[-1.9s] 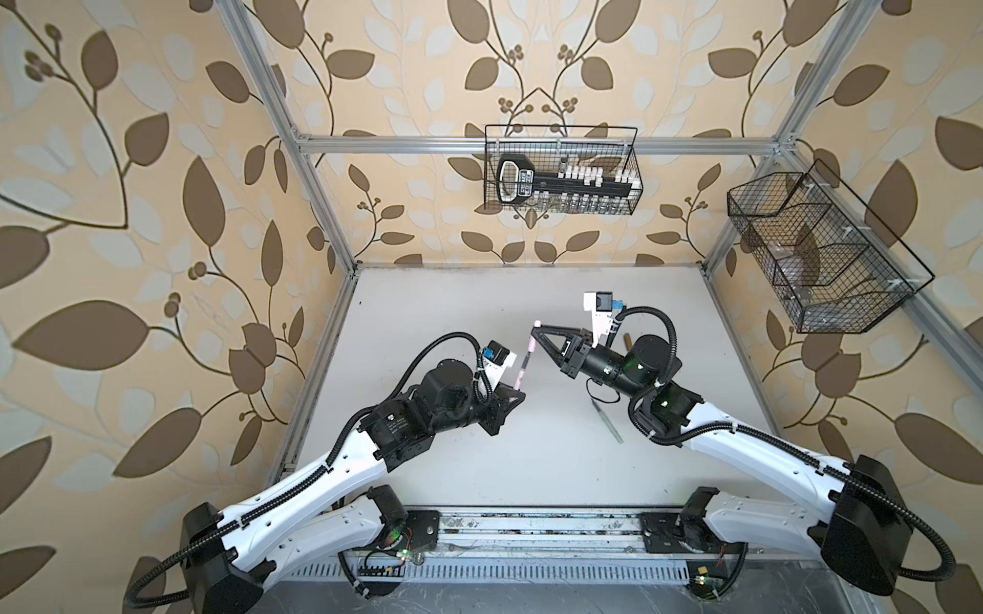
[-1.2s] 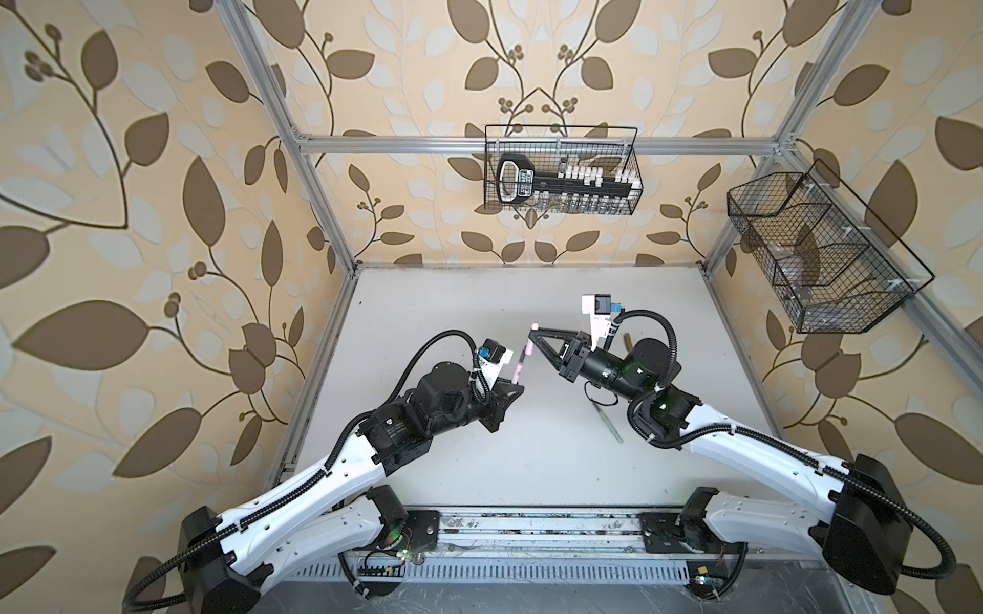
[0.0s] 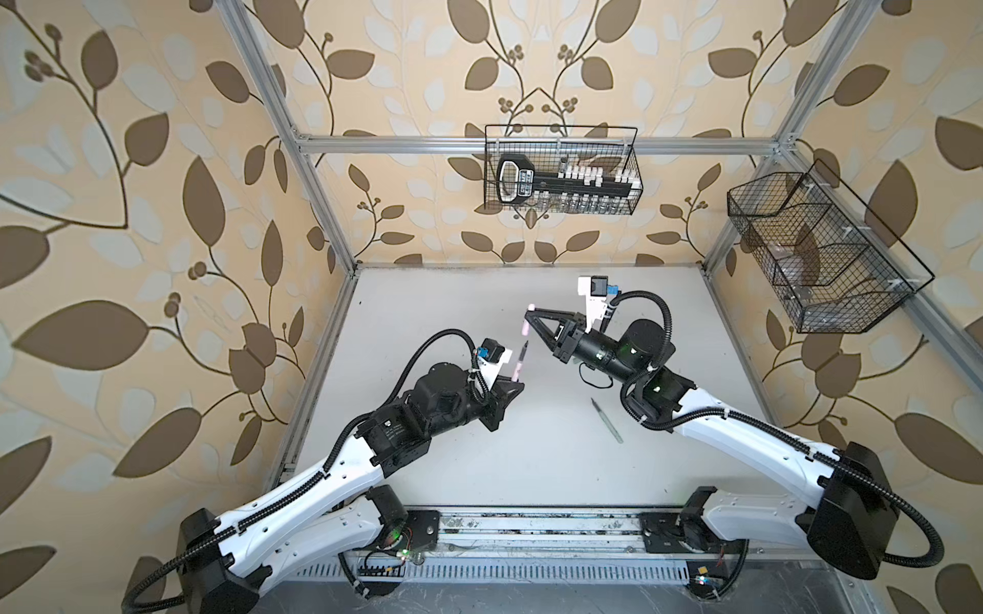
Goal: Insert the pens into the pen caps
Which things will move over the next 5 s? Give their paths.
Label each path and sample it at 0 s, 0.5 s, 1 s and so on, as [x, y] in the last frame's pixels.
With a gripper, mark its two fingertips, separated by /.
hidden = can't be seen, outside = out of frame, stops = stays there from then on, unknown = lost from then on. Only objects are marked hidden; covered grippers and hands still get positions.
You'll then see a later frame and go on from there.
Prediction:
pink pen cap: [528, 319] [538, 319] [543, 322] [547, 327] [545, 330] [541, 332] [543, 330] [541, 331] [539, 334] [539, 337] [536, 342]
robot's right gripper: [528, 313]/[530, 312] [532, 315]/[534, 314] [557, 321]/[559, 319] [547, 324]/[549, 322] [543, 323]/[545, 321] [541, 325]/[543, 323] [543, 323]/[545, 321] [541, 325]/[543, 323] [541, 329]/[543, 327] [541, 331]/[542, 329] [535, 339]/[537, 337]

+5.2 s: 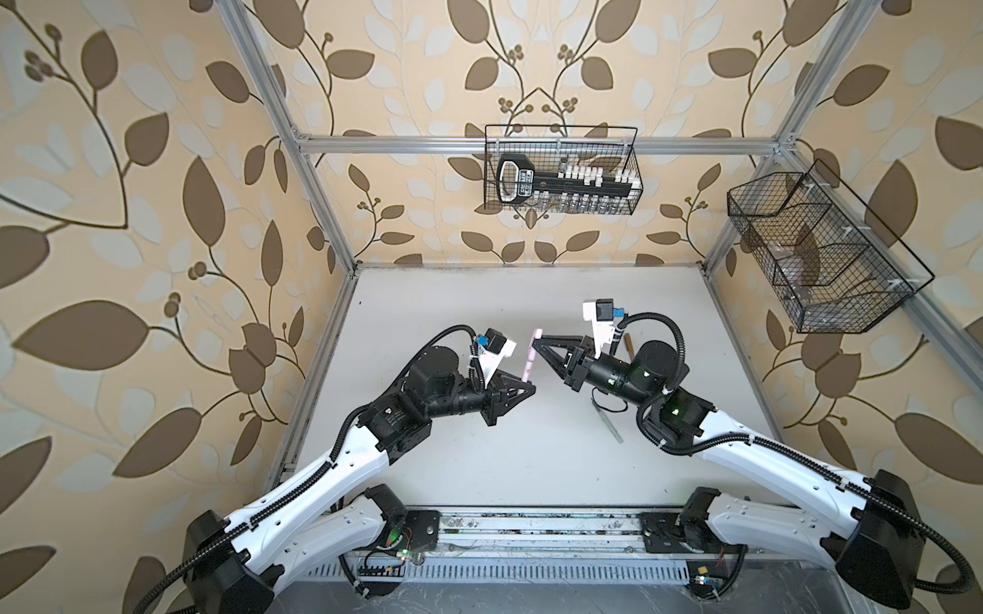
pink pen: [528, 362] [533, 359] [533, 361] [533, 361] [533, 361] [530, 359] [528, 356] [527, 352] [528, 348] [529, 343] [531, 339]
pink pen cap: [534, 345] [541, 341] [540, 342] [539, 342] [539, 342] [536, 342] [535, 340] [536, 337] [535, 333] [534, 327] [533, 322]
robot's left gripper: [531, 386]/[534, 388] [535, 383]/[537, 386] [535, 385]/[538, 388] [534, 385]/[536, 388] [534, 385]/[536, 388] [530, 383]/[532, 385] [529, 371]/[532, 374] [524, 362]/[527, 365] [523, 363]/[526, 366] [525, 365]/[528, 367] [538, 360]/[540, 362]
robot's right gripper: [534, 342]/[536, 340] [551, 341]/[560, 331] [537, 334]/[545, 325] [530, 338]/[536, 331] [531, 336]/[537, 329] [532, 332]/[533, 331] [532, 327]/[534, 326] [534, 327]/[536, 326] [533, 327]/[534, 326] [531, 328]/[533, 328] [535, 347]/[540, 343]

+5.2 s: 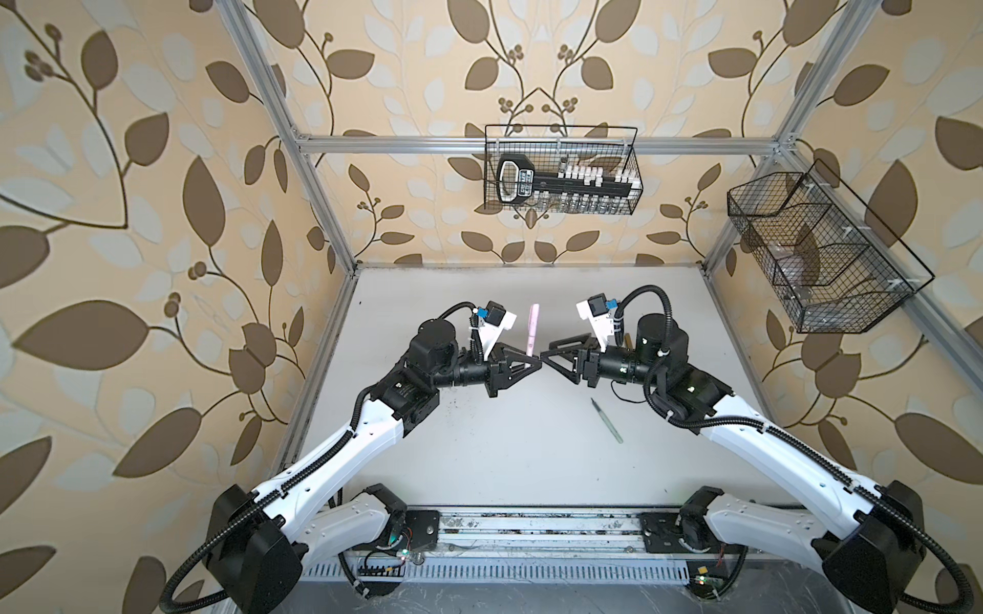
pink pen: [531, 338] [540, 352] [543, 354] [546, 353] [554, 352] [553, 352] [553, 354] [551, 357] [549, 359] [546, 360] [540, 359]
pink pen cap: [533, 319] [543, 334] [546, 338] [550, 336] [562, 332] [561, 332] [561, 333] [559, 337] [557, 341] [554, 343] [548, 342]
robot's left gripper: [538, 360]/[540, 362] [546, 377]/[548, 379] [548, 383]/[549, 386] [547, 378]/[549, 381] [548, 373]/[555, 381] [551, 378]/[554, 380] [552, 381]/[554, 383] [549, 388]/[550, 390] [547, 387]/[549, 389] [542, 387]/[544, 389] [534, 382]/[536, 385]
robot's right gripper: [541, 357]/[549, 348] [534, 363]/[540, 353] [532, 355]/[536, 346] [534, 354]/[534, 354] [547, 349]/[547, 348] [545, 348]/[546, 347] [547, 355]/[550, 351] [569, 338]/[577, 331] [560, 332]/[567, 327] [553, 332]/[557, 329] [547, 332]/[548, 331]

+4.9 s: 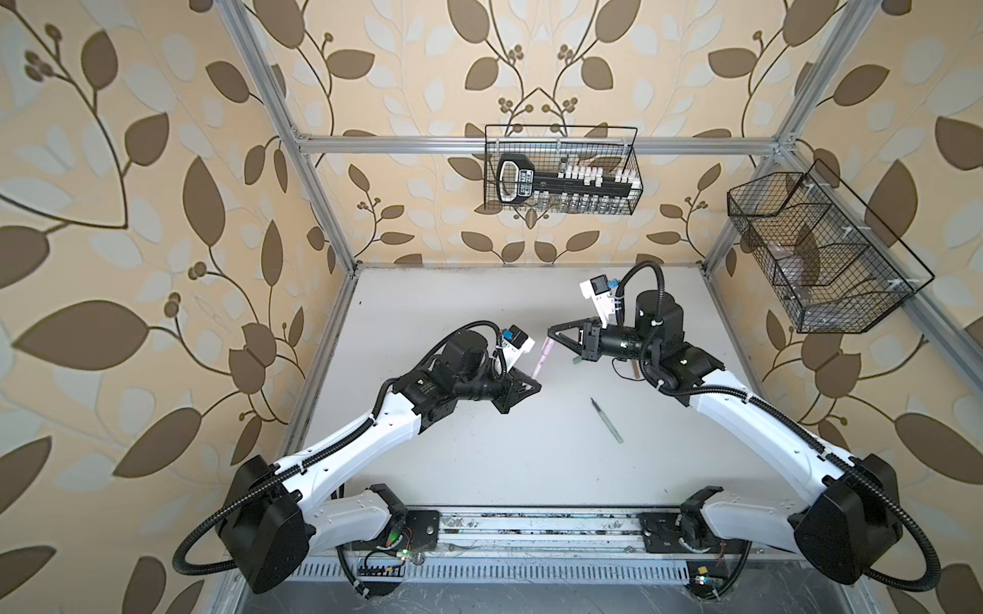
pink pen: [542, 359] [534, 356] [531, 353] [520, 355] [495, 359] [535, 352] [610, 347] hidden hidden [622, 362] hidden
pink pen cap: [550, 342] [542, 340] [540, 338] [528, 340] [499, 342] [536, 338] [608, 332] hidden hidden [617, 345] hidden
robot's left gripper: [536, 384]/[538, 386] [526, 373]/[529, 375] [523, 369]/[525, 372] [526, 363]/[528, 366] [492, 385]/[495, 386] [553, 361]/[556, 361] [614, 367]/[617, 366] [617, 377]/[619, 376] [614, 375]/[626, 370] [588, 375]/[611, 371] [554, 321]/[590, 324]
robot's right gripper: [549, 333]/[550, 332] [542, 330]/[543, 329] [540, 331]/[542, 330] [551, 335]/[554, 332] [577, 345]/[589, 344] [618, 374]/[637, 377] [658, 368]/[678, 377] [651, 375]/[669, 383] [653, 377]/[671, 384] [652, 378]/[671, 386] [614, 400]/[637, 403]

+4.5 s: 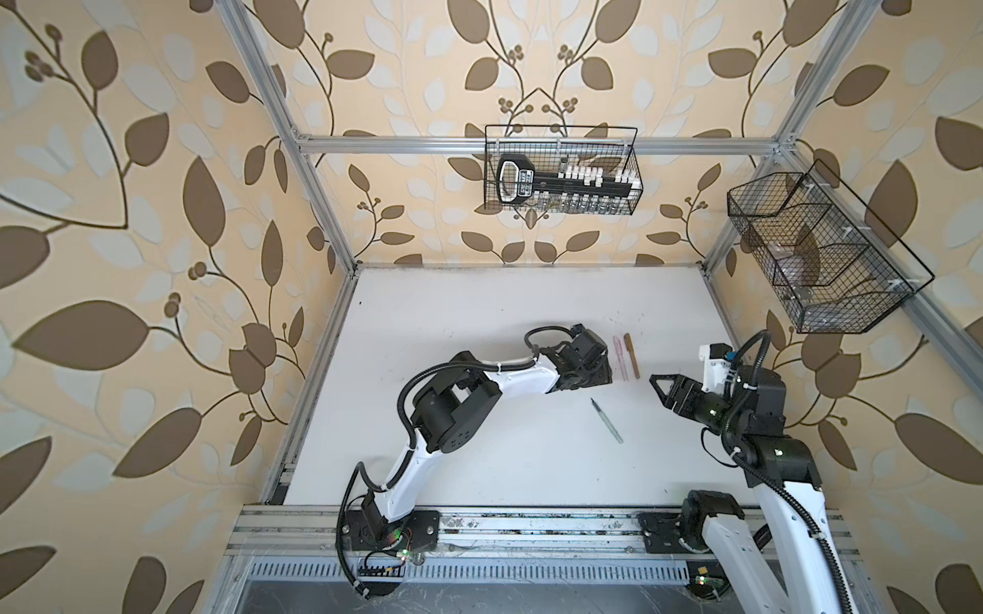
green pen: [607, 421] [607, 421] [607, 421] [607, 421] [607, 421] [606, 421] [599, 421] [584, 421] [570, 421] stops
robot's left gripper: [588, 375]/[611, 371] [554, 321]/[590, 324] [403, 361]/[448, 351] [404, 378]/[446, 368] [424, 378]/[464, 371] [429, 379]/[469, 374] [443, 382]/[482, 378] [472, 391]/[503, 388] [504, 412]/[533, 411] [536, 416]/[566, 417] [562, 407]/[591, 409]
robot's right gripper: [652, 378]/[671, 386] [614, 400]/[637, 403] [599, 401]/[624, 401] [596, 403]/[622, 402] [594, 405]/[620, 404] [595, 432]/[621, 430] [586, 439]/[611, 439] [567, 444]/[587, 446] [560, 447]/[576, 450] [595, 414]/[610, 419] [605, 413]/[619, 419]

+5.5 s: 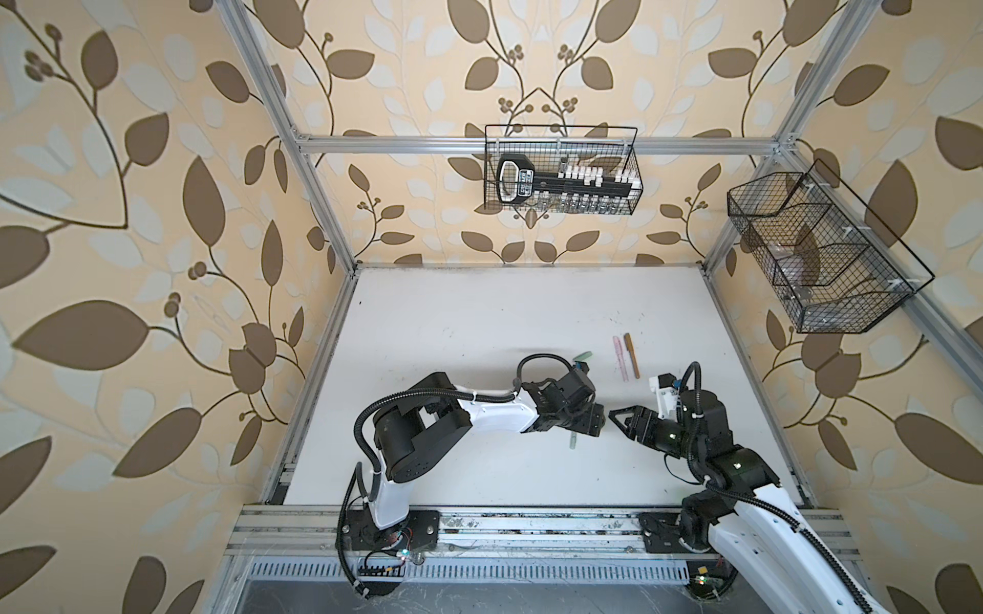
robot's left gripper: [574, 415]/[604, 423] [565, 429]/[589, 436] [562, 438]/[582, 444] [571, 438]/[582, 441] [577, 439]/[579, 439] [570, 443]/[572, 443] [574, 440]/[576, 441] [575, 438]/[577, 439] [575, 434]/[577, 435] [561, 424]/[582, 431] [568, 426]/[588, 431]
robot's right gripper: [610, 415]/[625, 422] [613, 413]/[629, 419] [616, 413]/[632, 419] [616, 413]/[633, 419] [615, 413]/[632, 419] [598, 416]/[614, 422] [581, 413]/[596, 419] [575, 408]/[587, 413] [575, 406]/[577, 407] [577, 402]/[578, 402] [573, 395]/[574, 395]

